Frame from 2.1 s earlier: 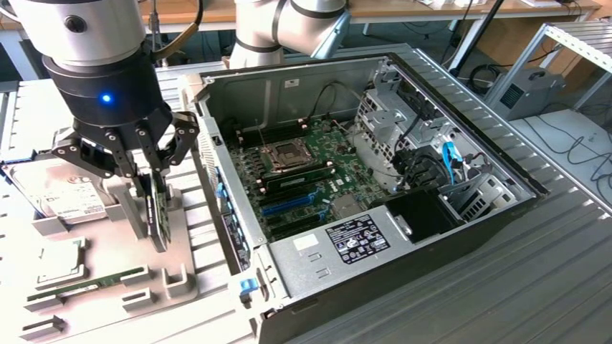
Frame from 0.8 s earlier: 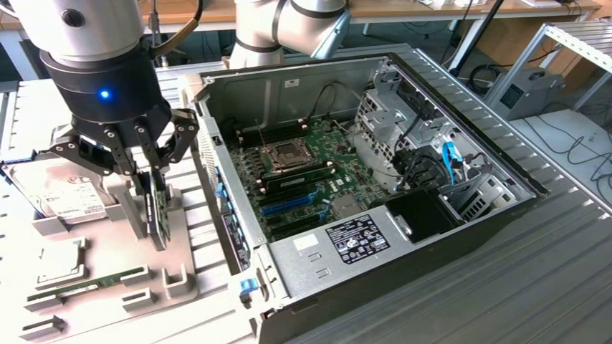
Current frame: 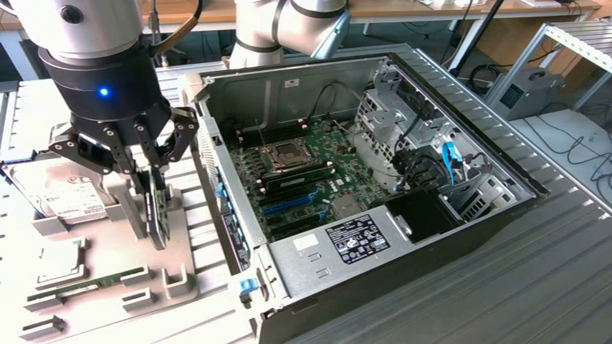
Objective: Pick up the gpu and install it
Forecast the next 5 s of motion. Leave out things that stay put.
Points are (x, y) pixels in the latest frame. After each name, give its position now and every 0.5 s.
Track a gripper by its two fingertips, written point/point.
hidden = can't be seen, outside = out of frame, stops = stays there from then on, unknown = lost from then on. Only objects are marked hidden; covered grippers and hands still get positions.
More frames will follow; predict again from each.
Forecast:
graphics card: (158, 210) (157, 209) (157, 208) (156, 207) (156, 206) (156, 205) (155, 203) (155, 202) (154, 201) (154, 200) (152, 197)
gripper: (160, 185)/(145, 188) (160, 185)/(145, 188) (159, 182)/(144, 185) (159, 181)/(144, 184) (158, 181)/(144, 184) (158, 179)/(143, 182) (157, 177)/(142, 180) (157, 177)/(142, 180) (157, 177)/(142, 180) (156, 174)/(141, 177) (155, 170)/(140, 173)

